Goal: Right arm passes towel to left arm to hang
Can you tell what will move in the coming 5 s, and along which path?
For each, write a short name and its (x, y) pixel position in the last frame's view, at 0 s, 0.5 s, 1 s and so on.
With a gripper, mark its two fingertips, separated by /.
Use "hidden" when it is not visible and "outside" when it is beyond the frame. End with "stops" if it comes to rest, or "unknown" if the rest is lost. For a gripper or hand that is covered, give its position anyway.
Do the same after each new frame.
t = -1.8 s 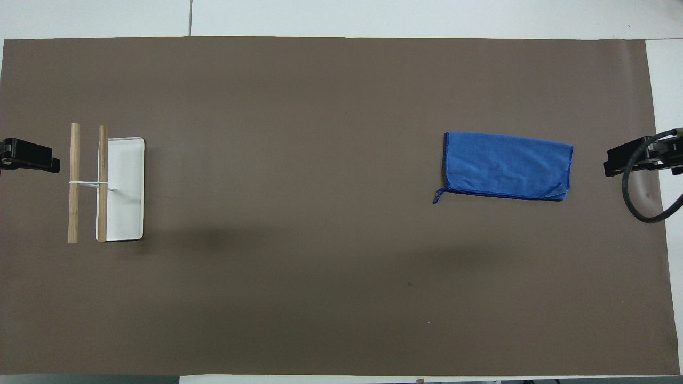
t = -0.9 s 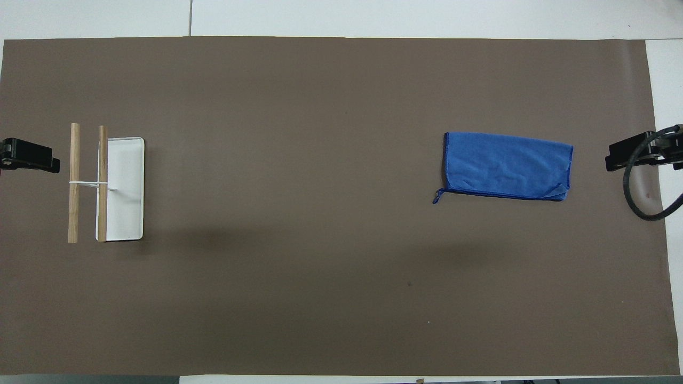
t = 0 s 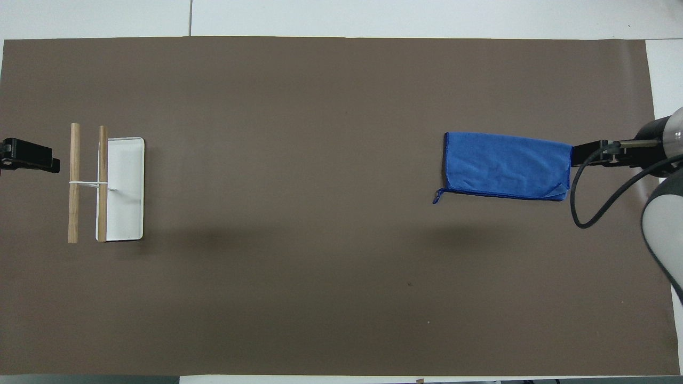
blue towel: (507, 166) (507, 166) (507, 166) (508, 166) (504, 158) (494, 129) (380, 127) (276, 130) (214, 141) (189, 150) (190, 150)
robot's left gripper: (51, 166)/outside (51, 166)/outside (51, 166)/outside (51, 166)/outside (51, 166)/outside (51, 166)/outside (51, 166)/outside (51, 166)/outside (63, 167)/(8, 169) (121, 161)/(70, 178) (152, 154)/(117, 195)
robot's right gripper: (629, 161)/(574, 160) (567, 154)/(524, 155) (546, 167)/(509, 167) (538, 174)/(512, 174) (521, 171)/(520, 171) (497, 125)/(495, 125) (397, 109)/(395, 108) (277, 107)/(276, 105) (229, 119)/(229, 117) (207, 131)/(207, 129) (208, 130)/(208, 128)

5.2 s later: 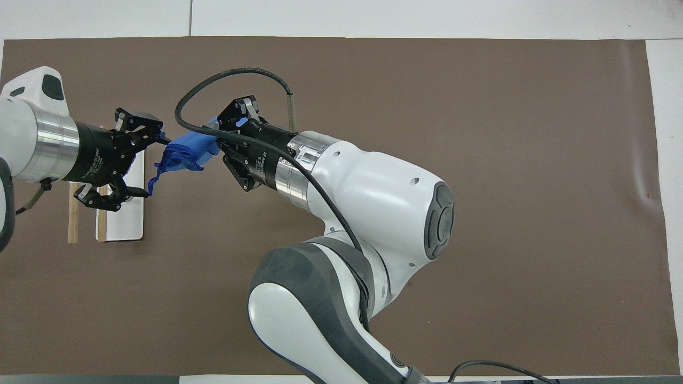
blue towel: (190, 150) (190, 150) (193, 149) (191, 150) (151, 164) (127, 166) (100, 164) (91, 168) (83, 174) (85, 172) (90, 169)
robot's left gripper: (166, 143)/(142, 190) (177, 138)/(169, 180) (174, 152)/(174, 153) (169, 148)/(169, 149) (130, 147)/(129, 149) (87, 147)/(86, 148) (47, 142)/(47, 143) (17, 163)/(17, 164) (7, 192)/(6, 193) (2, 161)/(2, 162) (23, 160)/(23, 161)
robot's right gripper: (208, 130)/(208, 128) (208, 130)/(208, 128) (209, 130)/(209, 127) (235, 130)/(228, 110) (345, 118)/(321, 85) (454, 108)/(420, 92) (533, 127)/(485, 123) (653, 154)/(595, 145) (663, 169)/(603, 159) (651, 169)/(591, 159) (653, 169)/(593, 159)

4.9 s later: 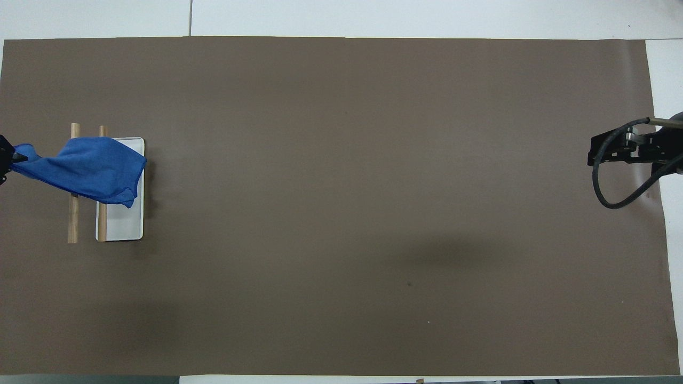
robot's left gripper: (14, 157)/(14, 158) (25, 165)/(25, 166) (17, 163)/(8, 186) outside (8, 128)/outside (83, 130)/(39, 143) (94, 146)/(46, 155) (79, 147)/(29, 156) (53, 149)/(4, 158) stops

